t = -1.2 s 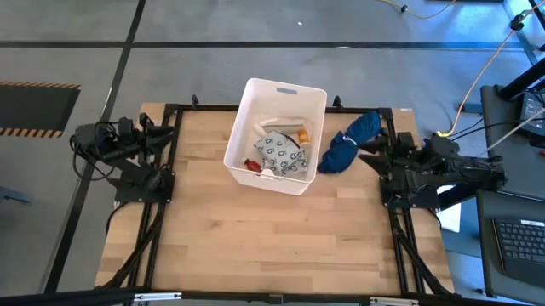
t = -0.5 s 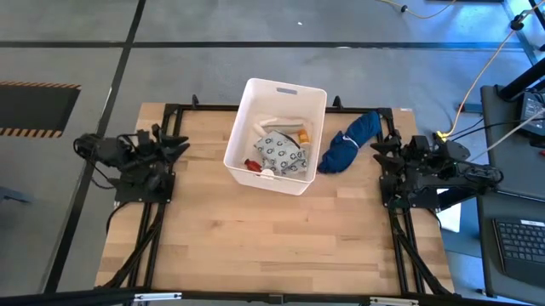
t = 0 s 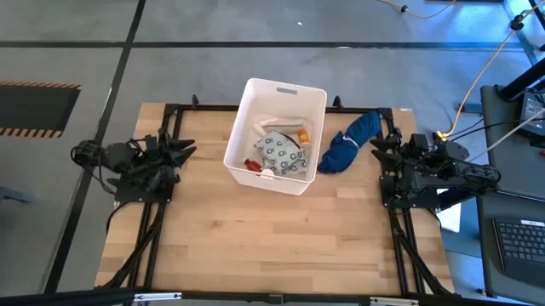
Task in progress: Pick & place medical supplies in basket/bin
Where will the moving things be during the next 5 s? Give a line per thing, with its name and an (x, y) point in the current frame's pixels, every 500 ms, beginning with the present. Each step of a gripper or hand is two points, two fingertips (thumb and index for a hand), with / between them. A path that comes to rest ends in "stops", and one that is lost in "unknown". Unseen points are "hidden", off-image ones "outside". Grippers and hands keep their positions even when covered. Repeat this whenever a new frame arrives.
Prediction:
robot's left gripper: (196, 141)/(197, 147) (201, 138)/(203, 143) (208, 138)/(210, 143) (211, 142)/(213, 147) stops
robot's right gripper: (372, 151)/(371, 141) (372, 151)/(371, 141) (372, 151)/(371, 141) (370, 152)/(370, 142) (357, 156)/(357, 146) (347, 158)/(349, 149) stops

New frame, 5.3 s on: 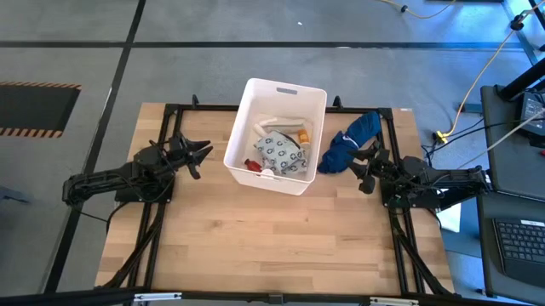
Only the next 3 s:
human hand: outside (522, 283)/(524, 275) (499, 274)/(506, 268) stops

